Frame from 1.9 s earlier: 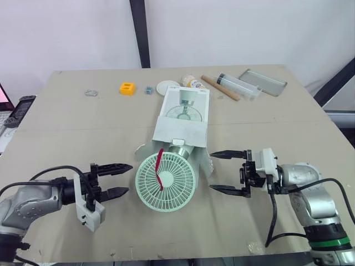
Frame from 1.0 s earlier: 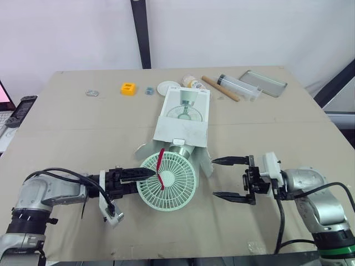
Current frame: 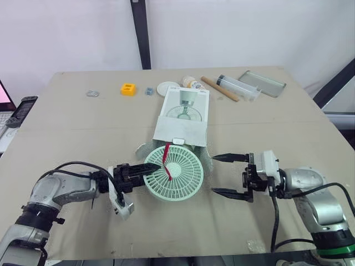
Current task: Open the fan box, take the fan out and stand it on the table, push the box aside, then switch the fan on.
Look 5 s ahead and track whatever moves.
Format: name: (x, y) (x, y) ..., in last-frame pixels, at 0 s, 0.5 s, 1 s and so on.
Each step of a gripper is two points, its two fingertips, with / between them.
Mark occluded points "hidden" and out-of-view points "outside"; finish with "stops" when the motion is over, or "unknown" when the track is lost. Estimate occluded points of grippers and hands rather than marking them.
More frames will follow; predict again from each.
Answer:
mint green desk fan: (175, 166) (168, 155) (162, 144) (144, 142) (109, 138) (85, 125) (78, 115) (79, 113) (81, 112) stops
left gripper: (161, 167)/(158, 176) (152, 155)/(153, 166) (142, 144)/(149, 156) (123, 140)/(132, 152) (88, 137)/(99, 145) (65, 124)/(77, 130) (60, 114)/(75, 119) (67, 114)/(85, 120) (64, 125)/(88, 131) (66, 145)/(89, 153) (104, 165)/(121, 185)
right gripper: (212, 157)/(211, 189) (209, 152)/(207, 183) (205, 146)/(203, 177) (201, 144)/(199, 174) (197, 144)/(195, 173) (195, 144)/(193, 173) (195, 144)/(192, 173) (196, 146)/(192, 175) (196, 146)/(192, 175) (197, 145)/(192, 174) (206, 141)/(195, 165)

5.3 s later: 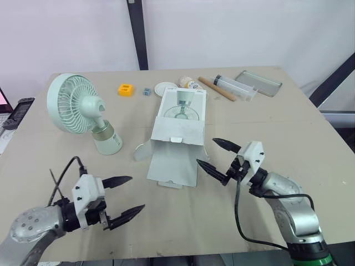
white cardboard fan box: (178, 130) (178, 130) (176, 133) (174, 137) (213, 136) (263, 134) (273, 132) (277, 131) (275, 131) (272, 131) (272, 131)
bottle with yellow label: (192, 87) (192, 87) (197, 86) (202, 85) (203, 86) (203, 86) (200, 88) (195, 90) stops
left gripper: (133, 177)/(145, 205) (144, 175)/(154, 202) (146, 172)/(157, 199) (149, 170)/(161, 197) (153, 170)/(164, 197) (156, 171)/(167, 198) (162, 172)/(171, 201) (165, 172)/(174, 201) (168, 169)/(178, 199) (171, 168)/(180, 198) (159, 162)/(171, 187)
right gripper: (212, 139)/(196, 159) (205, 145)/(187, 157) (205, 145)/(193, 153) (204, 145)/(199, 149) (243, 150)/(238, 153) (290, 156)/(286, 159) (298, 155)/(293, 158) (298, 155)/(292, 158) (300, 151)/(284, 156) (297, 148)/(268, 159) (261, 143)/(239, 164)

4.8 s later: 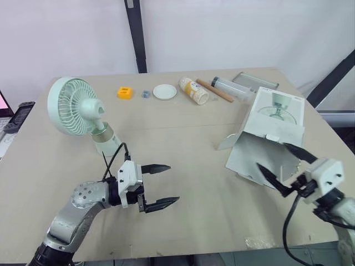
mint green desk fan: (84, 114) (86, 113) (88, 112) (87, 112) (87, 112) (86, 112) (85, 112) (84, 112) (84, 112) (84, 112) (93, 109)
white cardboard fan box: (270, 131) (274, 131) (277, 132) stops
left gripper: (171, 167)/(180, 197) (142, 154)/(158, 172) (110, 148)/(133, 155) (72, 143)/(101, 145) (60, 134)/(89, 136) (60, 127)/(88, 129) (62, 118)/(90, 120) (62, 117)/(90, 119) (63, 120)/(92, 122) (68, 119)/(87, 120) (78, 114)/(96, 116)
right gripper: (283, 143)/(256, 162) (228, 143)/(214, 166) (194, 142)/(188, 168) (190, 139)/(183, 165) (190, 139)/(182, 164) (190, 139)/(182, 164) (190, 139)/(182, 164) (190, 140)/(182, 164) (190, 134)/(181, 158) (189, 137)/(182, 162) (188, 134)/(180, 159)

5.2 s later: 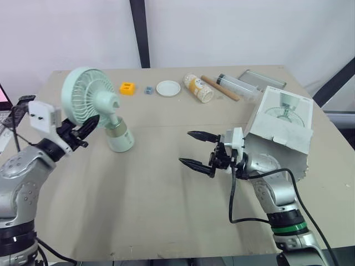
mint green desk fan: (97, 108) (152, 111) (157, 114) (161, 116) (162, 117) (163, 117) (163, 117) (163, 117) (162, 117) (162, 117) (166, 137)
left gripper: (82, 112)/(99, 115) (136, 115)/(153, 120) (141, 117)/(157, 122) (145, 118)/(161, 124) (146, 119)/(162, 125) (147, 120)/(163, 126) (147, 120)/(163, 126) (147, 119)/(162, 125) (142, 119)/(158, 128) (135, 118)/(153, 133) (125, 138)/(139, 157)
right gripper: (187, 132)/(179, 158) (182, 122)/(169, 144) (179, 121)/(168, 137) (176, 122)/(166, 135) (175, 125)/(167, 135) (176, 126)/(166, 135) (174, 126)/(167, 133) (173, 126)/(167, 131) (173, 126)/(166, 131) (173, 126)/(166, 132) (176, 143)/(172, 153)

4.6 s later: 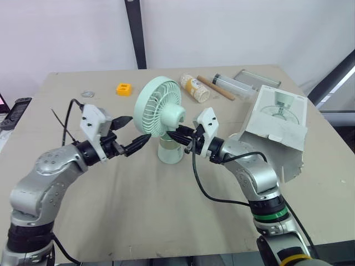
mint green desk fan: (162, 117) (168, 142) (169, 164) (169, 165) (170, 165) stops
left gripper: (133, 117)/(151, 134) (123, 143)/(135, 163) (141, 175)/(146, 187) (156, 181)/(158, 185) (159, 182)/(160, 185) (162, 182)/(163, 185) (165, 182)/(166, 186) (164, 184)/(165, 188) (163, 186)/(164, 190) (151, 182)/(151, 185) (141, 180)/(141, 182)
right gripper: (173, 126)/(166, 132) (177, 147)/(174, 158) (177, 165)/(175, 178) stops

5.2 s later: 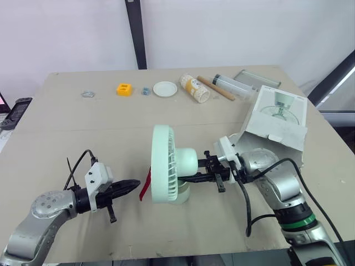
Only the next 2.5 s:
mint green desk fan: (172, 165) (170, 143) (168, 122) (168, 121) (170, 124) (171, 124)
left gripper: (139, 181)/(140, 182) (136, 170)/(144, 181) (133, 160)/(147, 180) (133, 158)/(148, 179) (132, 156)/(148, 178) (132, 154)/(148, 176)
right gripper: (179, 165)/(177, 178) (178, 146)/(175, 158) (176, 127)/(173, 137) (176, 122)/(173, 139) (183, 123)/(180, 147) (192, 126)/(191, 150)

